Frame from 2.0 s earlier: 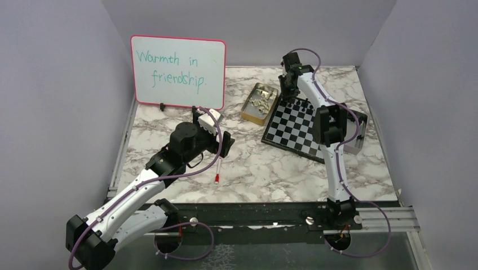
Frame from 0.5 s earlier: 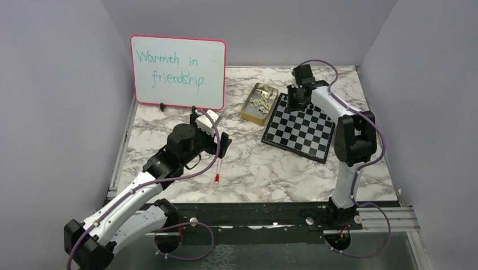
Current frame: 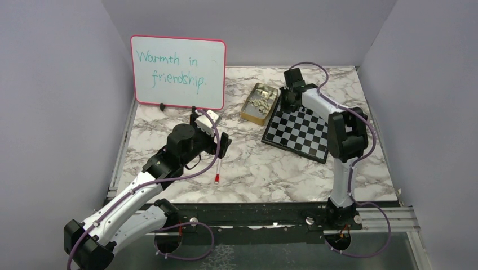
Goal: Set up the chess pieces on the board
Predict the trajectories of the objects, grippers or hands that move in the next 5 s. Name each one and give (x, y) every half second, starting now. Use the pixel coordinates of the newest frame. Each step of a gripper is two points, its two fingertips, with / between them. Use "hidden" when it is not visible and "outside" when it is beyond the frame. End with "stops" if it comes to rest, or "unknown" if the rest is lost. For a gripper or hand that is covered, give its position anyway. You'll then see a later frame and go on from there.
robot's left gripper: (212, 126)/(232, 139) (213, 126)/(232, 140) (212, 126)/(232, 140) (212, 126)/(232, 140) (213, 127)/(232, 140) (216, 129)/(235, 143) (220, 131)/(238, 146) stops
robot's right gripper: (281, 110)/(283, 110) (280, 108)/(282, 108) (281, 103)/(282, 103) (280, 106)/(282, 106) (303, 96)/(309, 96) (353, 114)/(360, 116) (356, 125)/(362, 127) (351, 121)/(356, 123) stops

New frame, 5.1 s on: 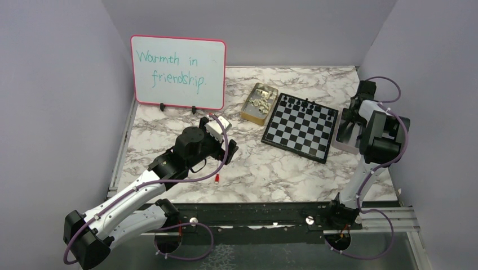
black chess pawn: hidden hidden hidden hidden hidden hidden hidden (354, 113) (317, 111) (278, 123) (270, 129)
robot's left gripper: (220, 131)/(238, 146) (220, 131)/(238, 146) (220, 132)/(238, 147) (220, 132)/(238, 147) (221, 132)/(239, 148) (221, 133)/(239, 148) (221, 133)/(239, 148) (221, 132)/(238, 148) (235, 119)/(248, 142) (262, 124)/(259, 147) (272, 121)/(266, 140)
robot's right gripper: (351, 120)/(356, 121) (354, 120)/(356, 120) (357, 115)/(361, 116) (354, 119)/(358, 120) (353, 118)/(357, 119) (352, 119)/(355, 120) (353, 121)/(353, 121) (352, 115)/(352, 115) (317, 109)/(317, 109) (274, 123)/(274, 123) (271, 130)/(271, 130)

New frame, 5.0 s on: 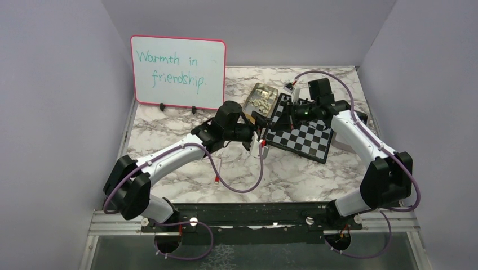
black chess pawn: (270, 128) (270, 132) (270, 133) hidden hidden hidden hidden (291, 116) (306, 116) (318, 116) (319, 114)
robot's left gripper: (272, 121)/(266, 140) (272, 125)/(267, 138) (271, 130)/(269, 136) (271, 130)/(270, 133) (272, 126)/(273, 129) (275, 124)/(276, 127) (275, 116)/(280, 129) (265, 117)/(275, 137) (236, 123)/(253, 139) (229, 135)/(246, 149) (227, 133)/(245, 147)
robot's right gripper: (272, 129)/(272, 129) (270, 132)/(270, 132) (270, 133)/(270, 133) (270, 133)/(270, 133) (270, 126)/(272, 125) (273, 122)/(274, 122) (277, 119)/(277, 119) (292, 113)/(292, 113) (306, 115)/(306, 115) (321, 114)/(321, 114) (321, 112)/(321, 112)

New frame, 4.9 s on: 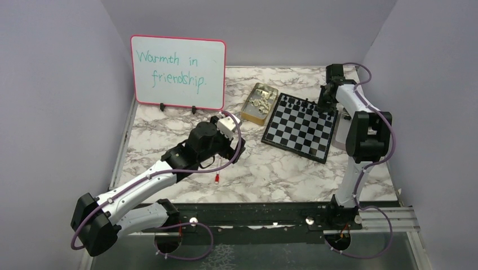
robot's right gripper: (321, 112)/(321, 112) (319, 112)/(320, 112) (318, 111)/(319, 112) (317, 112)/(319, 113) (316, 112)/(319, 113) (323, 102)/(328, 104) (350, 112)/(355, 114) (350, 114)/(354, 117) (348, 114)/(350, 118) stops

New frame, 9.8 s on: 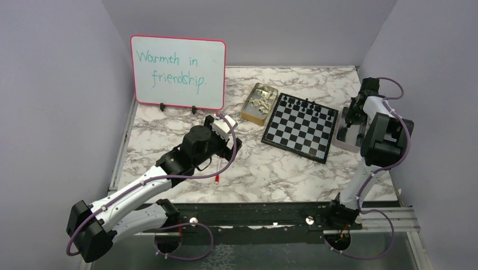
robot's left gripper: (223, 129)/(241, 144) (231, 128)/(249, 137) (255, 121)/(270, 123) (283, 112)/(297, 119) (295, 110)/(307, 118) (290, 112)/(301, 118) (291, 108)/(302, 114) (294, 108)/(303, 113) (300, 108)/(305, 111) (299, 108)/(304, 111) (297, 106)/(304, 111)
robot's right gripper: (348, 123)/(350, 123) (348, 113)/(349, 114) (310, 111)/(312, 112) (300, 107)/(301, 109) stops

